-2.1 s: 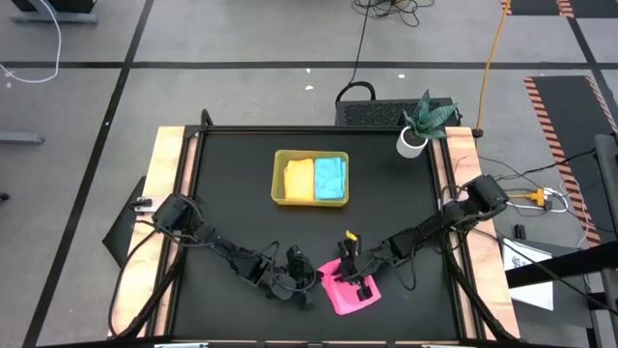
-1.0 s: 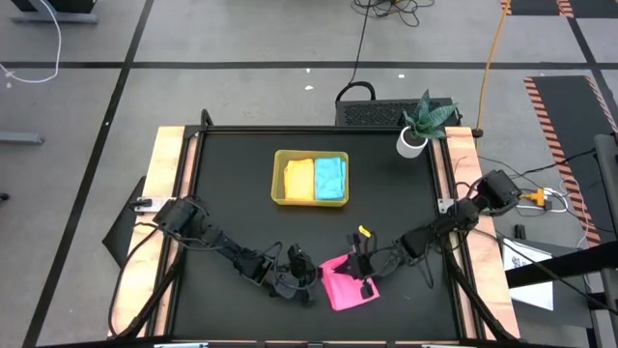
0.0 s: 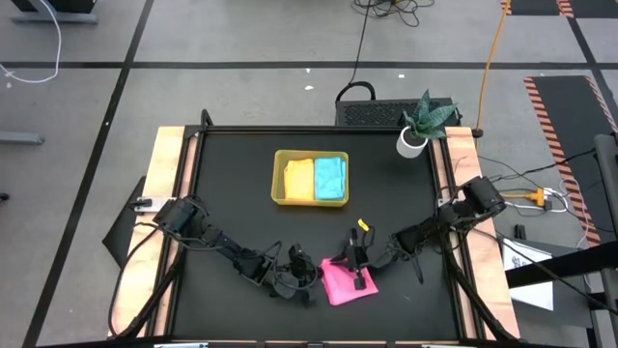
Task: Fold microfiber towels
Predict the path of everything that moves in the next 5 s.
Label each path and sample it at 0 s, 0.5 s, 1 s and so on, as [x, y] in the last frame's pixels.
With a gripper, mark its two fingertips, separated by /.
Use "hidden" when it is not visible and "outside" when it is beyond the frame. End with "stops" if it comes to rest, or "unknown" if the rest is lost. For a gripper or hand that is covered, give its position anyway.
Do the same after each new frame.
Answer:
right gripper: [329, 260]/[331, 263] [334, 261]/[337, 270] [341, 261]/[343, 270] [347, 262]/[349, 265] [347, 269]/[349, 271] [343, 281]/[345, 285] [339, 293]/[342, 299] [334, 299]/[337, 305] [330, 303]/[333, 309] [330, 297]/[334, 304] [345, 259]/[347, 265]

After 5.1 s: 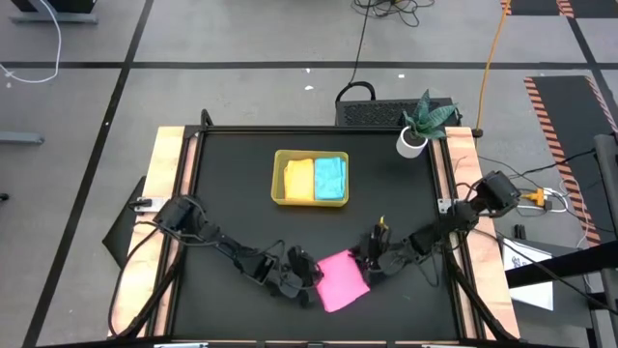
left gripper: [324, 276]/[323, 274] [326, 270]/[325, 267] [325, 266]/[324, 263] [325, 268]/[324, 265] [324, 269]/[323, 266] [324, 270]/[323, 267] [323, 272]/[322, 269] [321, 275]/[320, 271] [317, 279]/[317, 273] [313, 284]/[314, 275] [316, 292]/[313, 284]
right gripper: [349, 249]/[350, 255] [350, 275]/[354, 281] [347, 296]/[353, 304] [341, 295]/[350, 303] [344, 298]/[348, 304] [339, 280]/[343, 292] [333, 262]/[337, 279] [330, 252]/[333, 272] stops

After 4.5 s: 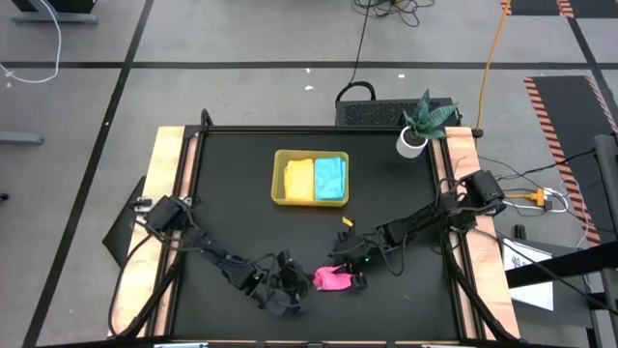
left gripper: [313, 284]/[314, 275] [316, 292]/[313, 284] [319, 295]/[314, 288] [321, 291]/[318, 286] [323, 288]/[320, 284] [323, 288]/[320, 284] [328, 286]/[326, 284] [329, 283]/[327, 280] [330, 284]/[328, 281] [330, 289]/[327, 283] [327, 295]/[323, 283]
right gripper: [327, 255]/[332, 273] [327, 255]/[332, 273] [328, 256]/[332, 273] [329, 257]/[333, 274] [336, 258]/[340, 272] [353, 256]/[355, 265] [353, 266]/[356, 270] [351, 270]/[356, 273] [352, 275]/[356, 278] [355, 279]/[359, 281] [358, 280]/[361, 282]

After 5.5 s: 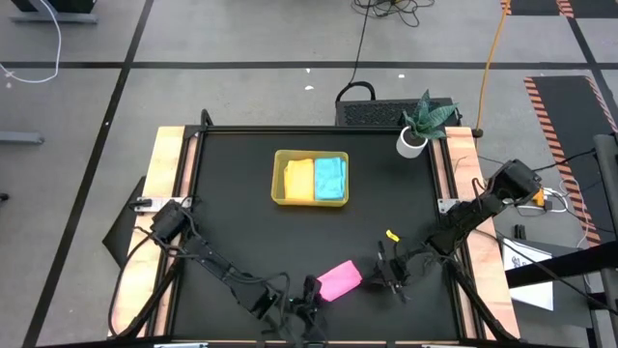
pink microfiber towel: [337, 281] [337, 282] [338, 281] [340, 280] [340, 280] [336, 272] [321, 239] [306, 206] [297, 155] [301, 174] [302, 182]
left gripper: [324, 302]/[318, 283] [324, 294]/[316, 288] [325, 284]/[321, 279] [330, 284]/[323, 280] [328, 289]/[323, 284] [324, 283]/[320, 279] [313, 251]/[309, 247] [301, 218]/[297, 215] [295, 166]/[292, 163] [299, 185]/[295, 183] [299, 192]/[294, 190]

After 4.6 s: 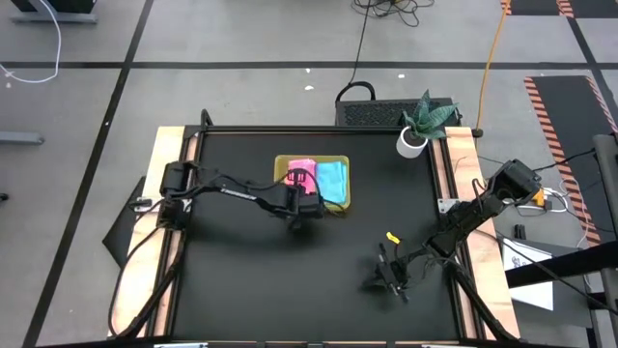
left gripper: [300, 189]/[295, 187] [298, 192]/[294, 190] [295, 200]/[285, 206] [299, 192]/[290, 192] [301, 190]/[292, 191] [300, 189]/[291, 191] [297, 198]/[288, 201] [296, 186]/[288, 186] [296, 178]/[288, 178] [295, 185]/[288, 185] [298, 196]/[293, 191]
right gripper: [362, 282]/[364, 285] [362, 282]/[364, 285] [362, 282]/[364, 285] [362, 282]/[364, 285] [363, 282]/[365, 285] [364, 282]/[366, 285] [364, 282]/[366, 285] [364, 282]/[366, 285] [364, 282]/[366, 285] [374, 278]/[377, 281] [391, 245]/[393, 248]

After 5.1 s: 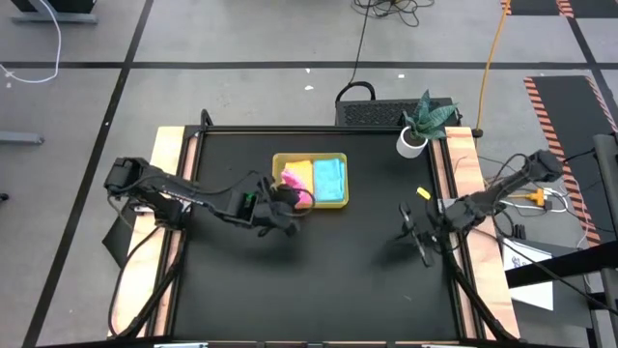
left gripper: [299, 198]/[295, 192] [302, 183]/[295, 177] [304, 168]/[295, 162] [312, 171]/[306, 163] [312, 174]/[308, 166] [314, 182]/[308, 172] [316, 187]/[312, 179] [314, 169]/[304, 159] [314, 169]/[309, 161] [314, 186]/[310, 178] [308, 184]/[304, 176]

